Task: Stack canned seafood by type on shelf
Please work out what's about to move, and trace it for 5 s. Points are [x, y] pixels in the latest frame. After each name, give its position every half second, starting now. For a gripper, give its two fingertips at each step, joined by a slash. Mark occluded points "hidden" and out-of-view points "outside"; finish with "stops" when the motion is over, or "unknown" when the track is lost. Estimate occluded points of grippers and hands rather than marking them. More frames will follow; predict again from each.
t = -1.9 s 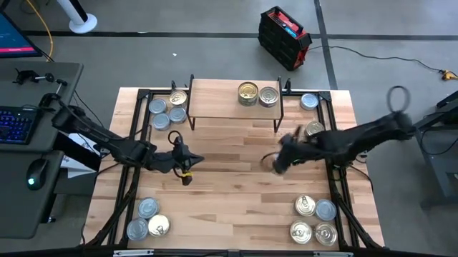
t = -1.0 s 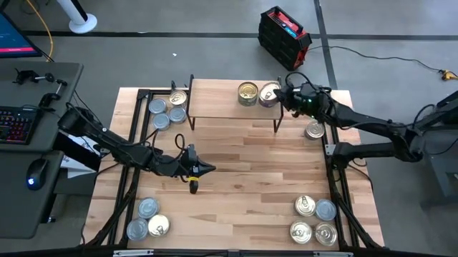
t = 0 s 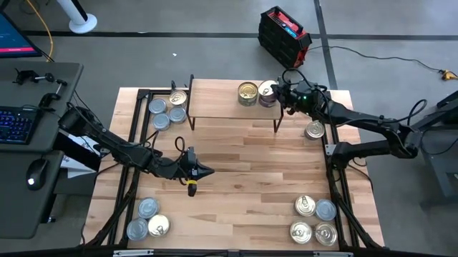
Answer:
robot's right gripper: [271, 86]/[274, 94] [272, 88]/[275, 96] [271, 89]/[274, 98] [271, 90]/[274, 98] [271, 90]/[275, 97] [270, 86]/[275, 96] [275, 83]/[281, 94] [268, 87]/[274, 98] [271, 87]/[277, 99] [275, 88]/[282, 97] [283, 141]/[292, 139]

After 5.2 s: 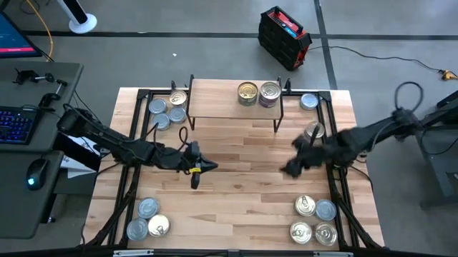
silver can with blue and red label: [306, 206] hidden hidden hidden [291, 211] [257, 196] [226, 185] stops
robot's left gripper: [218, 166]/[218, 166] [218, 164]/[218, 164] [218, 170]/[218, 170] [219, 169]/[219, 169] [207, 173]/[207, 173] [189, 159]/[189, 159] [203, 172]/[203, 172] [215, 189]/[215, 189] stops
robot's right gripper: [280, 172]/[288, 165] [272, 202]/[283, 195] [292, 230]/[303, 220] [304, 210]/[305, 210] [304, 206]/[304, 206] [255, 193]/[255, 193] [223, 182]/[223, 182] [241, 187]/[241, 187] [238, 185]/[238, 185] [235, 183]/[235, 183] [231, 184]/[231, 184]

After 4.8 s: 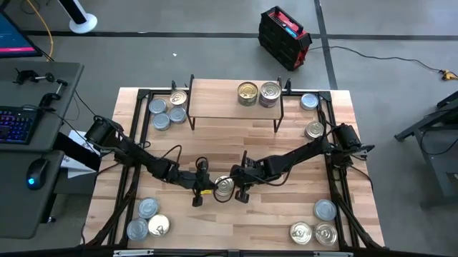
silver can with blue and red label: [225, 186] [225, 185] [227, 182] [231, 177] [235, 172] [239, 168] [238, 169] [240, 165] [258, 137] [276, 109] [281, 87]
robot's left gripper: [216, 188]/[216, 188] [213, 190]/[213, 190] [216, 187]/[216, 187] [235, 187]/[235, 187] [214, 174]/[214, 174] [197, 169]/[197, 169] [198, 169]/[198, 169] [198, 169]/[198, 169] [197, 167]/[197, 167] [198, 164]/[198, 164] [199, 160]/[199, 160]
robot's right gripper: [234, 183]/[234, 183] [224, 185]/[224, 185] [240, 177]/[240, 177] [241, 177]/[241, 177] [233, 178]/[234, 175] [243, 171]/[240, 157] [243, 173]/[237, 159] [240, 175]/[236, 166] [252, 175]/[251, 167] [277, 137]/[281, 134] [283, 86]/[285, 91]

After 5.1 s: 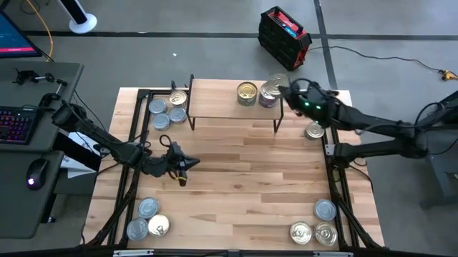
silver can with blue and red label: [278, 85] [271, 86] [272, 84] [271, 85] [271, 85] [270, 85] [269, 85] [271, 88] stops
robot's right gripper: [278, 87]/[281, 92] [273, 82]/[276, 89] [275, 82]/[278, 88] [272, 82]/[275, 88] [271, 79]/[275, 90] [270, 77]/[275, 87] [270, 81]/[275, 92] [269, 83]/[276, 94] stops

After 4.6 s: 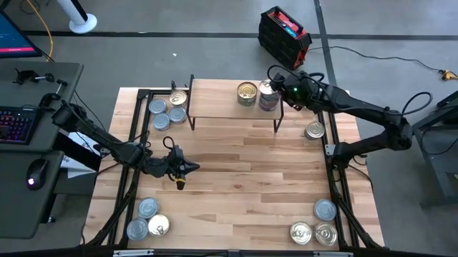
robot's left gripper: [199, 167]/[199, 167] [199, 167]/[199, 167] [199, 169]/[199, 169] [199, 169]/[199, 169] [200, 166]/[200, 166] [199, 172]/[199, 172] [202, 160]/[202, 160] [206, 140]/[206, 140] [206, 135]/[206, 135] [207, 140]/[207, 140] [208, 148]/[208, 148]
robot's right gripper: [270, 83]/[280, 93] [271, 85]/[282, 94] [277, 92]/[290, 98] [303, 107]/[318, 107] [306, 130]/[321, 134] [303, 135]/[318, 140] [305, 113]/[308, 115] [303, 98]/[303, 98] [306, 102]/[306, 102] [308, 113]/[308, 113] [304, 122]/[304, 122]

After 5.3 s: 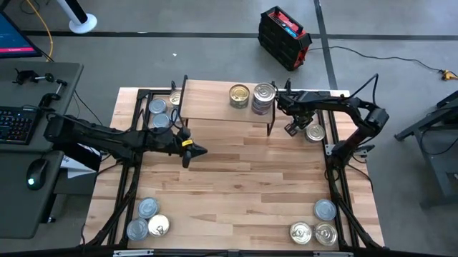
purple-labelled can: [262, 100] [256, 105] [250, 113] [249, 114] [249, 114] [249, 114] [249, 114] [249, 114] [249, 114] [250, 111] [254, 104]
purple-labelled can: [260, 105] [255, 110] [249, 118] [248, 119] [248, 119] [248, 119] [248, 119] [248, 119] [248, 119] [250, 116] [253, 109]
silver can with blue and red label: [264, 94] [258, 100] [252, 108] [250, 109] [250, 109] [250, 109] [250, 109] [250, 109] [250, 109] [252, 106] [255, 98]
gold-lidded can with green label: [239, 96] [234, 100] [230, 104] [230, 104] [230, 104] [230, 104] [230, 104] [230, 104] [230, 104] [230, 103] [232, 99]
wooden shelf with black legs: [227, 102] [222, 105] [218, 109] [218, 109] [218, 109] [218, 109] [218, 109] [218, 109] [218, 109] [218, 108] [220, 104]
robot's left gripper: [207, 152]/[207, 152] [200, 153]/[200, 153] [198, 154]/[198, 154] [198, 151]/[198, 151] [198, 149]/[198, 149] [198, 150]/[198, 150] [202, 146]/[202, 146] [219, 156]/[219, 156] [254, 155]/[254, 155] [261, 140]/[261, 140] [263, 126]/[263, 126]
robot's right gripper: [304, 127]/[304, 127] [300, 135]/[300, 135] [303, 143]/[303, 143] [309, 161]/[309, 161] [290, 174]/[290, 174] [318, 178]/[318, 178] [318, 178]/[318, 178] [292, 190]/[292, 190] [282, 191]/[282, 191] stops

